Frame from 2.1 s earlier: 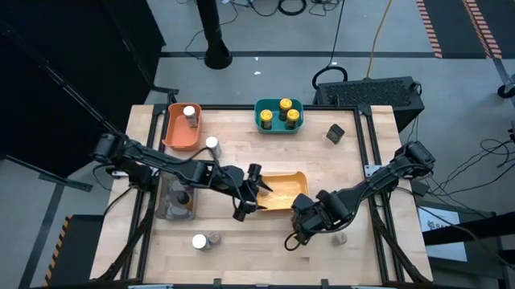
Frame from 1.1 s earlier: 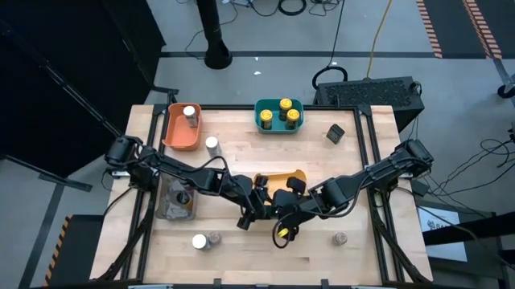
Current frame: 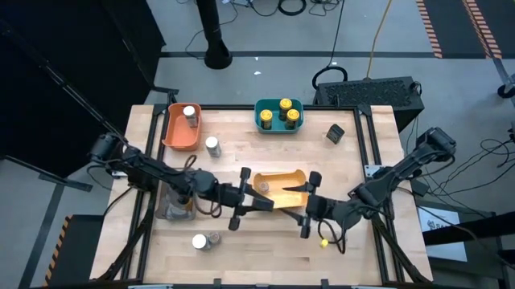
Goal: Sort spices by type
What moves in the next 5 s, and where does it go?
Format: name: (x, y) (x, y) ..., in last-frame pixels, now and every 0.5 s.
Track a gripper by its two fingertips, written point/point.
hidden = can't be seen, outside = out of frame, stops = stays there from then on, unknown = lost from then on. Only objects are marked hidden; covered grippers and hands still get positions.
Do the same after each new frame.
dark green spice jar with black cap: (263, 204) (265, 199) (265, 194) (265, 195) (265, 196) (266, 193) (271, 189) (273, 188) (272, 190) (250, 200) (218, 216)
robot's left gripper: (270, 202)/(268, 210) (271, 197)/(269, 205) (271, 191)/(271, 200) (271, 192)/(271, 200) (271, 193)/(270, 202) (270, 183)/(270, 200) (261, 176)/(261, 193) (273, 178)/(272, 194) (275, 184)/(274, 193) (257, 192)/(257, 200) (217, 211)/(218, 217)
robot's right gripper: (280, 207)/(283, 189) (274, 206)/(276, 188) (267, 205)/(269, 186) (267, 202)/(268, 190) (267, 200)/(268, 192) (268, 198)/(268, 192) (277, 193)/(277, 187) (276, 192)/(277, 187) (276, 194)/(277, 188) (283, 198)/(284, 183) (281, 189)/(284, 174)

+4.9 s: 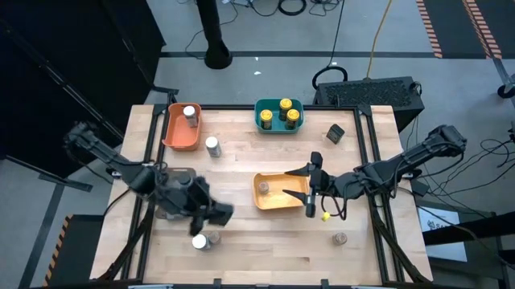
dark green spice jar with black cap: (222, 214) (202, 227) (208, 228) (213, 225) (220, 226) (224, 225) (229, 220) stops
robot's left gripper: (224, 208)/(224, 214) (205, 223)/(203, 231) (210, 225)/(209, 234) (214, 220)/(214, 229) (220, 221)/(219, 233) (213, 217)/(211, 234) (220, 208)/(219, 224) (225, 211)/(223, 225) (223, 215)/(220, 233) (231, 212)/(229, 234) (231, 218)/(230, 233)
robot's right gripper: (283, 190)/(285, 174) (263, 207)/(264, 191) (230, 228)/(233, 212) (226, 233)/(229, 213) (224, 228)/(225, 217) (231, 224)/(232, 218) (237, 223)/(238, 216) stops

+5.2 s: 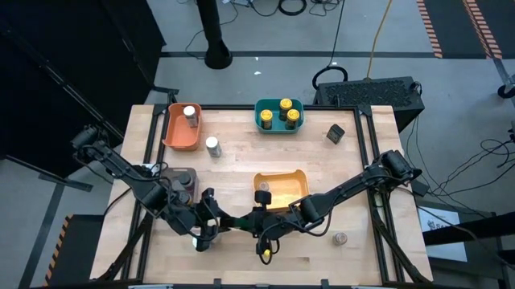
dark green spice jar with black cap: (231, 222) (230, 220) (190, 207) (173, 201) (172, 196) (169, 190) (167, 186) (170, 188) (172, 191) hidden hidden
robot's left gripper: (231, 219)/(230, 230) (224, 217)/(225, 225) (176, 205)/(182, 209) (167, 202)/(174, 205) (165, 195)/(171, 197) (162, 187)/(169, 188) (160, 181)/(167, 183) (160, 178)/(167, 180) (165, 182)/(172, 184) (167, 185)/(175, 186) (166, 182)/(176, 185)
robot's right gripper: (240, 225)/(240, 219) (241, 226)/(242, 212) (247, 220)/(248, 205) (246, 206)/(248, 192) (245, 199)/(247, 185) stops

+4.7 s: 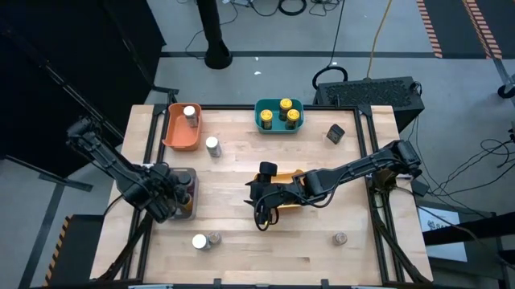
robot's left gripper: (168, 183)/(175, 185) (164, 182)/(176, 186) (180, 176)/(188, 186) (202, 176)/(202, 191) (213, 196)/(209, 211) (205, 172)/(204, 187) (204, 163)/(205, 178) (205, 158)/(207, 173) (189, 148)/(193, 163) (202, 144)/(205, 158) (203, 145)/(202, 155)
robot's right gripper: (244, 199)/(246, 185) (244, 199)/(246, 185) (246, 199)/(247, 185) (267, 183)/(273, 172) (276, 198)/(286, 190) (307, 160)/(318, 154) (321, 140)/(330, 132) (307, 141)/(316, 133) (235, 142)/(239, 130) (260, 146)/(265, 134) (277, 159)/(282, 147)

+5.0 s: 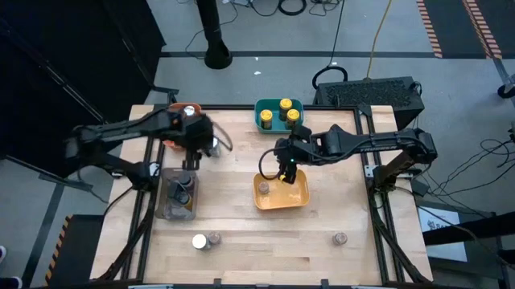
gray spice jar with white cap: (213, 147) (213, 147) (213, 147) (213, 147) (213, 147) (213, 147) (213, 147) (213, 147) (213, 147) (211, 146) (196, 132)
robot's left gripper: (203, 145)/(202, 155) (210, 137)/(209, 146) (212, 135)/(210, 149) (214, 138)/(212, 151) (214, 138)/(211, 152) (213, 134)/(211, 148) (212, 138)/(210, 151) (213, 142)/(210, 155) (214, 141)/(212, 154) (212, 145)/(209, 154) (193, 118)/(196, 128)
robot's right gripper: (277, 159)/(282, 147) (300, 155)/(305, 143) (304, 151)/(310, 140) (302, 155)/(308, 144) (300, 154)/(306, 143) stops

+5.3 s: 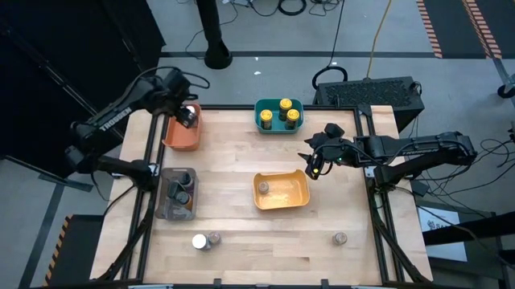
gray spice jar with white cap: (181, 117) (184, 127) (186, 131) (188, 134) stops
robot's left gripper: (177, 111)/(185, 117) (179, 122)/(187, 127) (182, 126)/(191, 130) (181, 127)/(192, 132) (182, 125)/(191, 133) (182, 116)/(191, 125) (183, 119)/(184, 120) (184, 124)/(184, 124) (187, 118)/(187, 118) stops
robot's right gripper: (298, 153)/(304, 142) (298, 153)/(304, 142) (298, 153)/(304, 142) (298, 153)/(304, 142) (297, 153)/(304, 142) (297, 152)/(303, 142) (295, 152)/(302, 141) (293, 154)/(299, 144) (292, 154)/(299, 144) (284, 158)/(291, 148) (281, 163)/(287, 152)

